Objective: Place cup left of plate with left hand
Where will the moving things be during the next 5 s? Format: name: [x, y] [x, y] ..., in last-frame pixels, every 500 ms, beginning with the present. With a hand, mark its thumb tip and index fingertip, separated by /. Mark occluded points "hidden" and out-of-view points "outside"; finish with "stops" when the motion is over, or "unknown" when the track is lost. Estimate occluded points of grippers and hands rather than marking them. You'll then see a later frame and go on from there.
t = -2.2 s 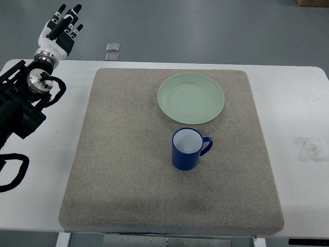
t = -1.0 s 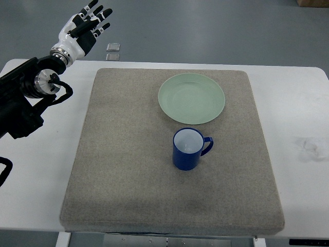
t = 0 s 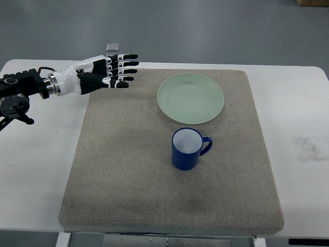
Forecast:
black and white robot hand: [127, 85]/[137, 57] [140, 96]/[151, 66] [151, 108]/[166, 76] [138, 118]/[154, 85] [136, 120]/[152, 88] [129, 114]/[143, 82] [128, 130]/[146, 97] [134, 142]/[153, 108] [148, 151]/[169, 116] [162, 160]/[184, 124] [167, 160]/[189, 125]

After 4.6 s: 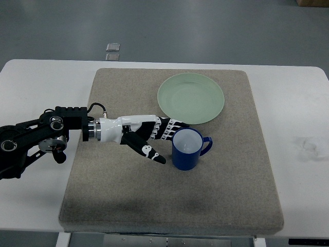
blue mug with white interior: [188, 149] [189, 149] [189, 149] [189, 150] [190, 152] [190, 157] [190, 142] [163, 105] [139, 83] [123, 74] [118, 78]
black and white robot hand: [165, 162]/[188, 126] [168, 160]/[190, 125] [173, 161]/[194, 126] [177, 163]/[197, 128] [180, 163]/[199, 132] [183, 162]/[200, 137] [183, 145]/[199, 121] [160, 107]/[168, 82] [137, 85]/[139, 61] [122, 77]/[120, 53] [119, 80]/[115, 57]

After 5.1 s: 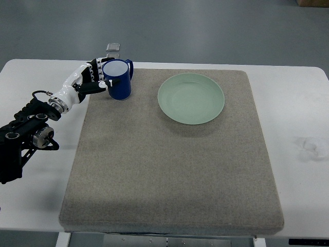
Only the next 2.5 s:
black and white robot hand: [119, 81]/[114, 58] [120, 82]/[109, 52] [110, 56]/[95, 26] [85, 27]/[65, 4] [77, 19]/[62, 13] [74, 22]/[62, 15]

